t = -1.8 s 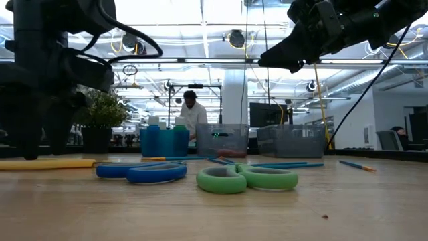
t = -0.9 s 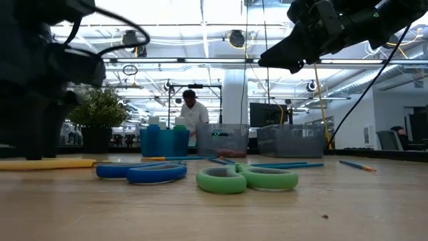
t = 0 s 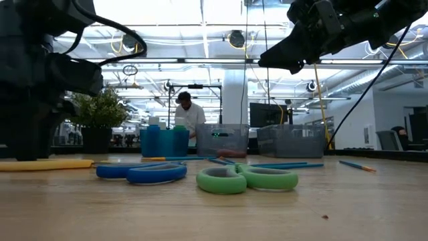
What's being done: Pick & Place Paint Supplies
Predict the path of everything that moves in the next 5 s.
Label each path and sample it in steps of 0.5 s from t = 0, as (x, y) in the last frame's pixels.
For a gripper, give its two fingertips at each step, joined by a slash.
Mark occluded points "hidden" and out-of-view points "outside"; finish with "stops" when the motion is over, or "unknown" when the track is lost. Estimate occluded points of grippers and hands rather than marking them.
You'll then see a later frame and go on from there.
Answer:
yellow-handled scissors: (56, 164) (31, 165) (15, 166) (15, 166) (19, 155) (66, 108) (112, 60) (140, 48) (162, 45) (184, 42) (195, 44)
robot's left gripper: (8, 183)/outside (20, 143)/(17, 143) (24, 129)/(19, 128) outside outside outside (76, 65)/(74, 64) (171, 34)/(171, 34) (189, 59)/(190, 60) (185, 62)/(185, 63) (188, 63)/(189, 64)
robot's right gripper: (261, 57)/(259, 62) (262, 58)/(260, 63) (261, 57)/(259, 62) (261, 57)/(259, 62) (261, 57)/(259, 62) (261, 57)/(259, 62) (261, 57)/(259, 62) (234, 39)/(233, 50) (190, 29)/(198, 44) (193, 33)/(199, 43) (193, 41)/(196, 44)

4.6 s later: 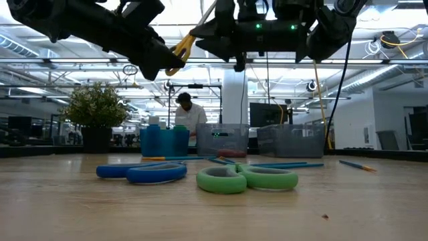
yellow-handled scissors: (189, 42) (196, 45) (204, 49) (211, 52) (226, 48) (236, 41) (227, 39) (220, 82) (223, 105) (224, 114) (225, 119)
robot's left gripper: (185, 62)/(185, 63) (188, 65)/(189, 65) (193, 69)/(199, 67) (195, 66)/(194, 58) (152, 11)/outside outside outside (145, 2)/outside (144, 6)/outside stops
robot's right gripper: (192, 37)/(197, 45) (194, 42)/(195, 43) (198, 43)/(199, 44) (215, 43)/(215, 44) (230, 33)/(230, 34) (242, 36)/(242, 37) (231, 23)/(230, 24) (222, 77)/(221, 78) (227, 98)/(226, 99) (225, 110)/(224, 110) (228, 113)/(227, 114)

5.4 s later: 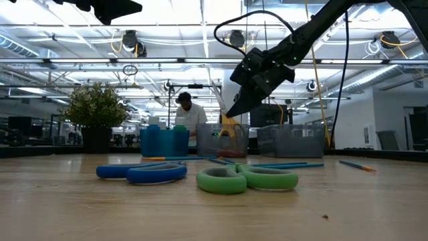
yellow-handled scissors: (225, 121) (226, 124) (223, 126) (219, 133) (217, 137) (218, 138) (220, 138) (223, 138) (223, 138) (224, 140) (224, 143)
robot's right gripper: (229, 114)/(228, 115) (228, 117)/(228, 118) (228, 117)/(227, 117) (226, 121)/(226, 120) (214, 121)/(219, 121) (212, 138)/(215, 137) (213, 135)/(216, 135) (214, 134)/(218, 135) (217, 135)/(221, 136) (217, 135)/(223, 136) (216, 135)/(226, 135)

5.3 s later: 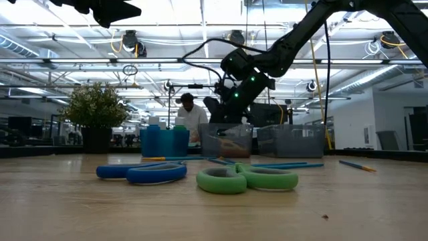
robot's left gripper: (143, 11)/outside (143, 11)/outside (143, 11)/outside (143, 10)/outside (143, 12)/outside (143, 12)/outside (144, 7)/outside (144, 7)/outside (144, 5)/outside (145, 2)/outside (155, 12)/outside
robot's right gripper: (210, 128)/(219, 130) (217, 133)/(218, 133) (214, 130)/(214, 130) (219, 138)/(219, 138) (221, 101)/(221, 101) (248, 118)/(248, 118) (240, 117)/(240, 117) (243, 121)/(243, 121) (232, 113)/(232, 113) (228, 92)/(227, 93) (233, 29)/(228, 35)

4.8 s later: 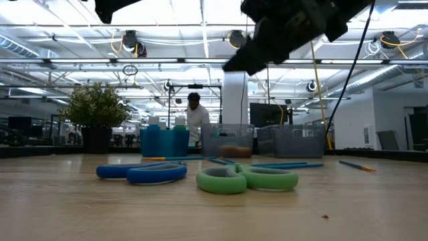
blue-handled scissors: (144, 171) (144, 171) (144, 171) (121, 172) (80, 171) (74, 168) (74, 168) (73, 168) (79, 167) (88, 165) (93, 164)
robot's left gripper: outside (173, 51)/(172, 27) (186, 77)/(166, 58) (162, 171)/(126, 173) (104, 162)/(60, 161) (150, 99)/(116, 103) (115, 138)/(75, 149) (111, 159)/(68, 173) (139, 143)/(122, 160) (123, 159)/(101, 173) (128, 156)/(101, 172)
robot's right gripper: (229, 64)/(226, 67) outside (268, 1)/(260, 8) outside/(260, 3) outside outside outside outside outside outside outside

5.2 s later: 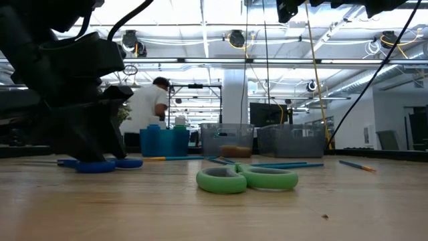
blue-handled scissors: (93, 164) (88, 164) (88, 165) (88, 165) (95, 146) (124, 66) (130, 38) (133, 49) (137, 60) (139, 68) (139, 69)
robot's left gripper: (121, 161)/(101, 172) (115, 168)/(107, 171) (109, 181)/(100, 186) (106, 185)/(101, 187) (124, 159)/(120, 159) (168, 52)/(163, 48) (170, 17)/(163, 15) (174, 38)/(167, 40) (171, 53)/(167, 57) (171, 51)/(169, 56) (173, 53)/(171, 58)
robot's right gripper: outside outside outside outside outside outside (249, 6)/(242, 14) (196, 25)/(193, 45) (187, 42)/(183, 57) (182, 47)/(184, 60) (172, 37)/(175, 56)

